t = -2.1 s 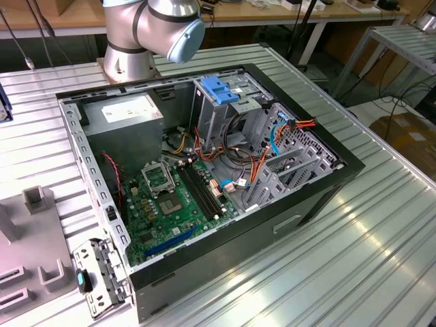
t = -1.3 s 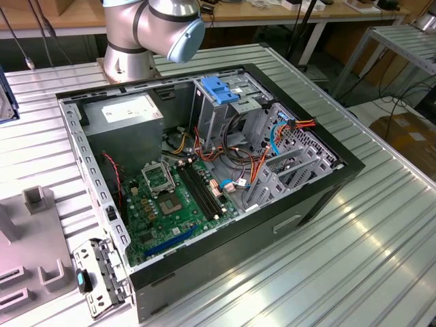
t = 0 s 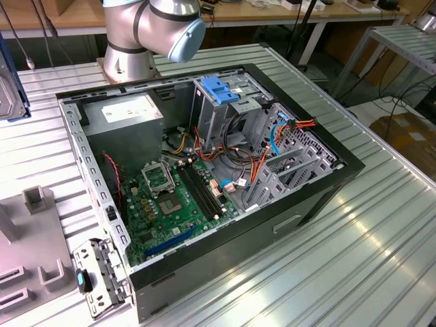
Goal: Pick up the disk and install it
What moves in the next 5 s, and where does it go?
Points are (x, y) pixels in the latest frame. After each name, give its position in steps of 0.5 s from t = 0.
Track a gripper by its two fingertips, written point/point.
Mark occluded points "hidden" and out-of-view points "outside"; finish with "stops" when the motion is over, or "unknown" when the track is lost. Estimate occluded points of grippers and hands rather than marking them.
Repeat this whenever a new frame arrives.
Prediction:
hard disk in blue caddy: (0, 72) (0, 71) (0, 71) (0, 70) (0, 69) (2, 69) (5, 69) (7, 69) (10, 68) (15, 68) (21, 67)

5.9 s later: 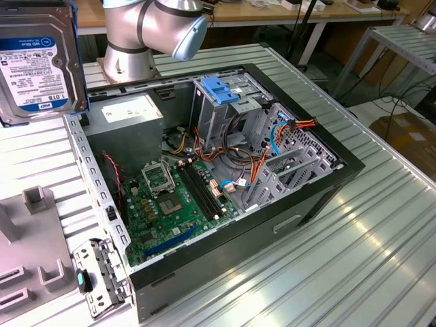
hard disk in blue caddy: (32, 66) (38, 65) (43, 65) (49, 67) (58, 67) (68, 67) (78, 66) (89, 66) (100, 66) (111, 65) (121, 65)
gripper: outside outside (4, 39)/(8, 53) (8, 41)/(12, 55) (21, 42)/(25, 56) (33, 42)/(38, 55) (47, 41)/(53, 55) (59, 41)/(65, 55) (71, 42)/(77, 55) (85, 42)/(91, 54) (96, 42)/(103, 54)

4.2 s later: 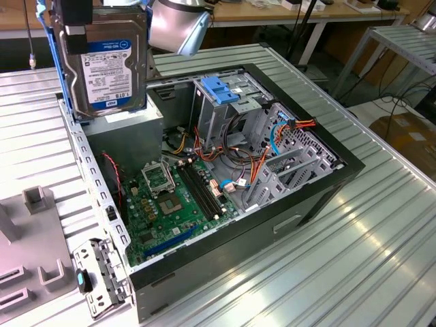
hard disk in blue caddy: (104, 65) (115, 65) (125, 65) (136, 64) (146, 64) (154, 64) (160, 63) (161, 63) (166, 70) (170, 75) (171, 77)
gripper: (77, 42)/(83, 55) (89, 42)/(96, 54) (100, 42)/(108, 54) (111, 42)/(119, 54) (122, 42)/(130, 54) (133, 42)/(141, 54) (137, 42)/(145, 53) (137, 41)/(145, 53) (138, 43)/(146, 55) (146, 53)/(154, 66) (147, 55)/(156, 68)

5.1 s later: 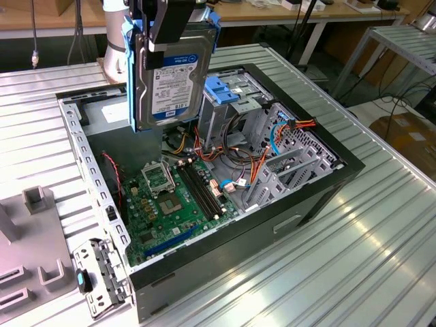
hard disk in blue caddy: (172, 78) (174, 81) (176, 84) (177, 86) (179, 89) (182, 92) (185, 95) (188, 97) (191, 98) (194, 100) (197, 102)
gripper: (147, 55)/(156, 68) (149, 58)/(158, 71) (151, 60)/(160, 74) (153, 63)/(163, 77) (155, 66)/(165, 80) (157, 68)/(167, 82) (160, 71)/(170, 86) (161, 74)/(172, 88) (163, 76)/(174, 91) (167, 78)/(178, 93) (173, 78)/(184, 93)

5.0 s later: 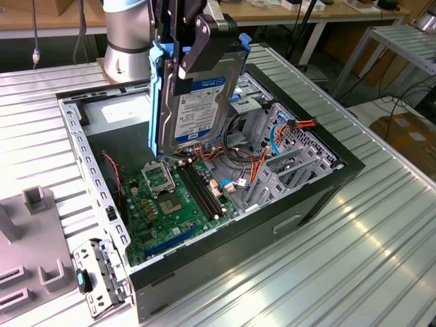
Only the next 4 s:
hard disk in blue caddy: (197, 102) (203, 101) (209, 100) (214, 99) (219, 98) (223, 98) (227, 99) (229, 102) (231, 104)
gripper: (173, 78)/(184, 93) (181, 78)/(191, 93) (186, 77)/(197, 92) (192, 77)/(203, 91) (197, 76)/(208, 90) (202, 75)/(213, 89) (205, 77)/(217, 92) (208, 80)/(219, 94) (211, 82)/(223, 97)

